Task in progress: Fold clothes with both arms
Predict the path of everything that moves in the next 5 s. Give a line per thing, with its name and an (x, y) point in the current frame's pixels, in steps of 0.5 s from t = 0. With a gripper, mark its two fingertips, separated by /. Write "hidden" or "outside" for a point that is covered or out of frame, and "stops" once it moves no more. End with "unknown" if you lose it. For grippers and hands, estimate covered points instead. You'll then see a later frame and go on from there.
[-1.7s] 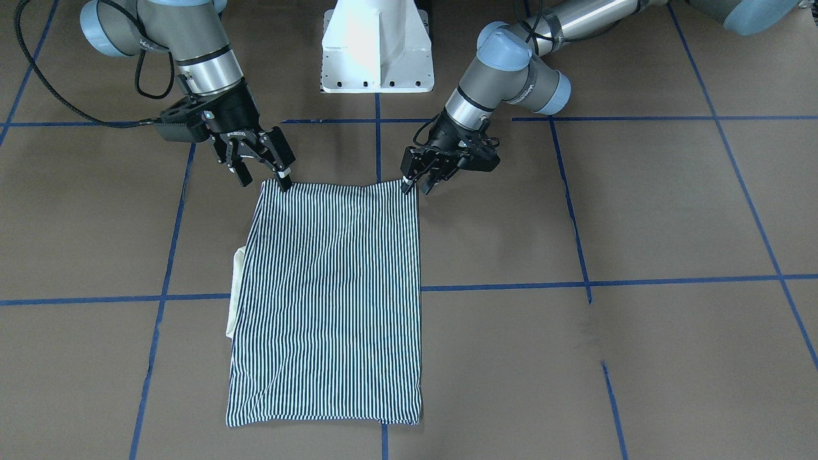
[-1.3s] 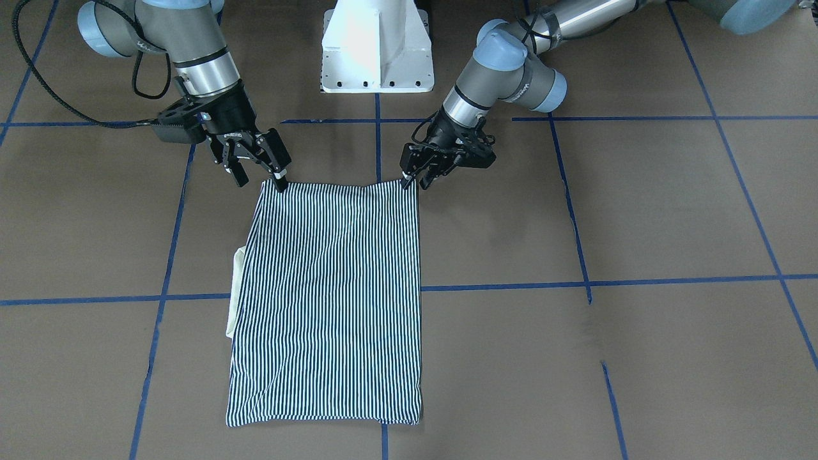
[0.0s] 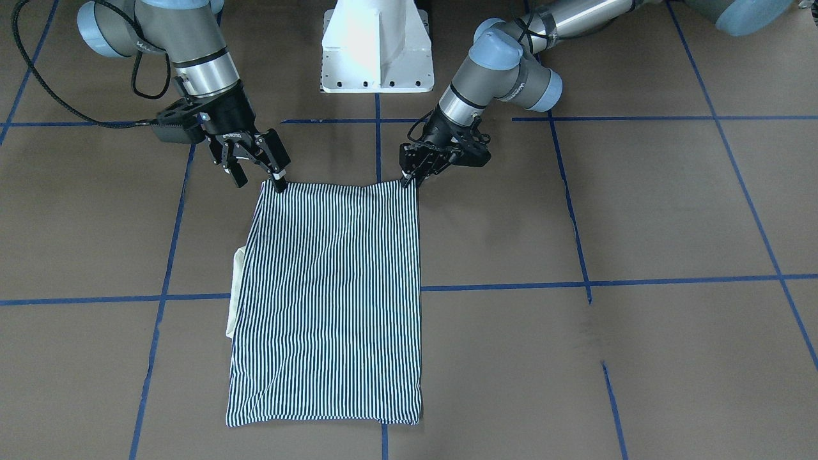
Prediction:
striped garment: (329, 304) (329, 304) (329, 304) (329, 304) (329, 304) (329, 304) (329, 304) (329, 304) (329, 304) (329, 304) (330, 286)
robot's right gripper: (282, 192)/(246, 187) (282, 192)/(246, 187) (285, 192)/(255, 184) (288, 195)/(260, 183) (287, 207)/(261, 194) (293, 203)/(267, 189) (296, 199)/(272, 185) (303, 205)/(279, 191) (301, 204)/(279, 191) (294, 200)/(289, 197) (303, 193)/(302, 192)

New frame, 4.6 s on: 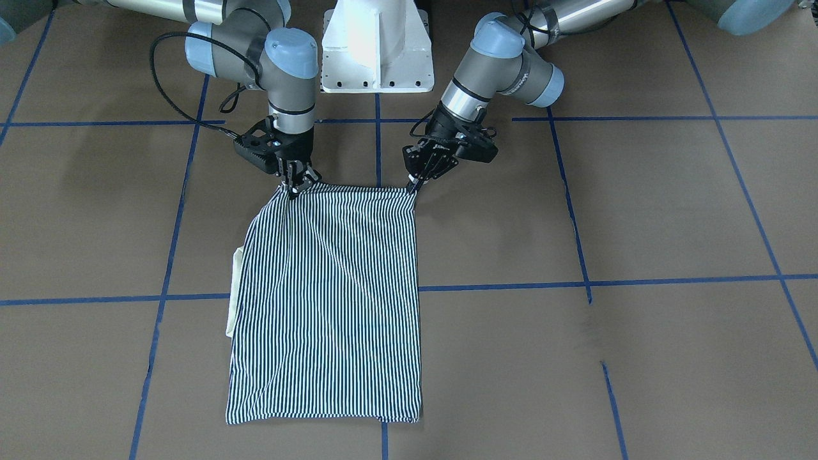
striped garment: (329, 304) (331, 281) (333, 259) (340, 216) (346, 183) (344, 198) (341, 213) (339, 216) stops
robot's left gripper: (409, 193)/(409, 193) (406, 189)/(405, 189) (407, 142)/(406, 142) (425, 66)/(424, 66) (401, 110)/(400, 109) (396, 169)/(395, 169) (387, 214)/(386, 214) (388, 239)/(388, 239) (394, 249)/(393, 249) (404, 259)/(401, 260) (458, 273)/(423, 270)
robot's right gripper: (294, 198)/(293, 197) (306, 189)/(305, 188) (314, 136)/(312, 135) (312, 70)/(311, 70) (311, 91)/(309, 90) (307, 129)/(305, 129) (300, 184)/(299, 183) (292, 223)/(291, 222) (288, 231)/(287, 230) (291, 238)/(273, 229) (317, 227)/(274, 214)

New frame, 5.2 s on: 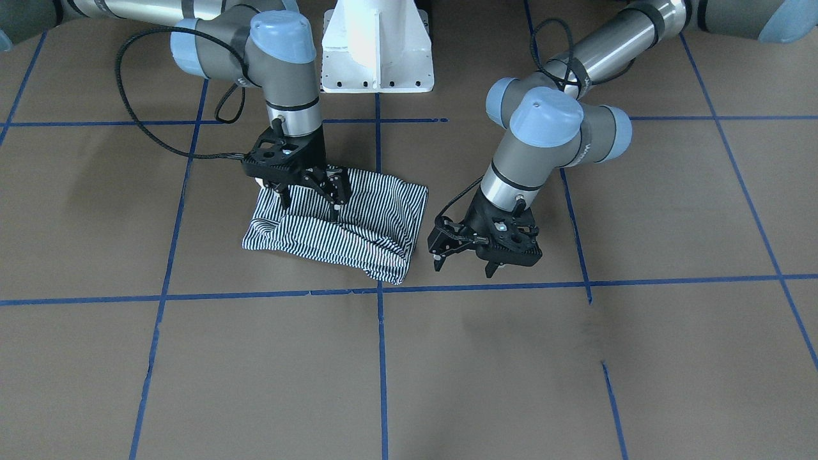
robot's left gripper: (483, 275)/(436, 268) (495, 276)/(449, 269) (496, 274)/(450, 266) (496, 273)/(449, 266) (495, 273)/(449, 265) (493, 271)/(447, 263) (519, 244)/(472, 235) (629, 211)/(578, 198) (744, 206)/(690, 197) outside/(802, 180) outside
robot's right gripper: (334, 219)/(290, 209) (371, 219)/(327, 211) (372, 230)/(330, 220) (354, 263)/(310, 250) (326, 321)/(279, 307) (334, 315)/(285, 303) (267, 282)/(212, 280) (92, 251)/(28, 258) outside outside outside

